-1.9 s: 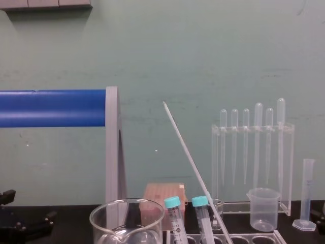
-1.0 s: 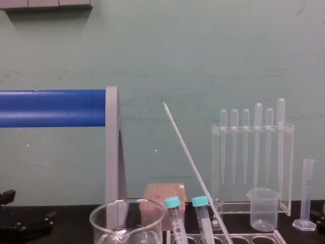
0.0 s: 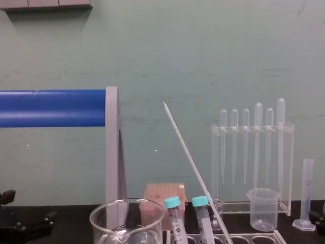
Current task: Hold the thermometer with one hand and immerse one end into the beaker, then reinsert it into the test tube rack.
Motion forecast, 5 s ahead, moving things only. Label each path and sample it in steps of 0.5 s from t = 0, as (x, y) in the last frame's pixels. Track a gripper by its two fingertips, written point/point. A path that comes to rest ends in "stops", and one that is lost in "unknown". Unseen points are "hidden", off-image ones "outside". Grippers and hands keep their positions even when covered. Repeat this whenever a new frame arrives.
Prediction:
glass thermometer: (211, 201) (211, 201) (211, 201) (211, 201) (211, 201) (211, 201) (211, 201) (211, 200) (198, 175) (168, 118) (137, 60)
right black gripper: (312, 216)/(324, 207) (257, 180)/(276, 172) (205, 151)/(229, 144) (164, 147)/(192, 142) (163, 150)/(191, 144) (163, 152)/(189, 146) (168, 152)/(184, 148) (175, 148)/(180, 147) (169, 121)/(175, 120) (151, 60)/(157, 60) (134, 0)/(139, 0)

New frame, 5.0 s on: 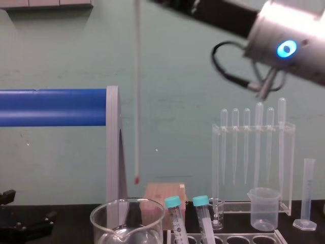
glass thermometer: (137, 60) (127, 127) (122, 165) (122, 174) (122, 176) (122, 178) (122, 180) (122, 181) stops
right black gripper: (134, 0)/(139, 0) (112, 70)/(118, 70) (103, 110)/(109, 110) (102, 120)/(108, 119) (101, 122)/(108, 121) (101, 124)/(108, 124) (101, 126)/(107, 125) (101, 128)/(107, 127) (100, 130)/(107, 129) stops

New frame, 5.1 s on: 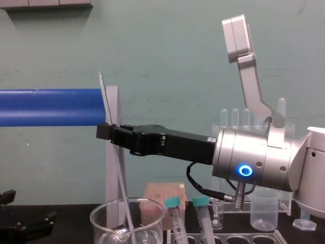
glass thermometer: (121, 183) (122, 182) (122, 183) (122, 184) (121, 183) (122, 174) (131, 163) (180, 147) (228, 130) (227, 150) (218, 185)
right black gripper: (100, 131)/(107, 130) (101, 130)/(107, 129) (100, 131)/(107, 130) (99, 133)/(106, 132) (99, 132)/(106, 131) (99, 121)/(106, 120) (109, 110)/(116, 109) (159, 93)/(166, 93) (209, 77)/(215, 77) (207, 96)/(213, 96) (193, 133)/(199, 132)

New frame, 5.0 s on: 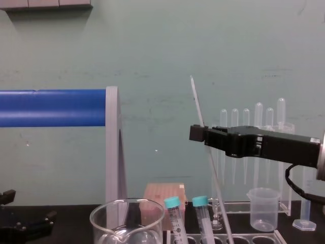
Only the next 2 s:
glass thermometer: (218, 185) (220, 188) (207, 199) stops
right black gripper: (193, 133)/(199, 132) (191, 137)/(197, 136) (185, 137)/(196, 133) (202, 146)/(223, 140) (288, 178)/(321, 172)

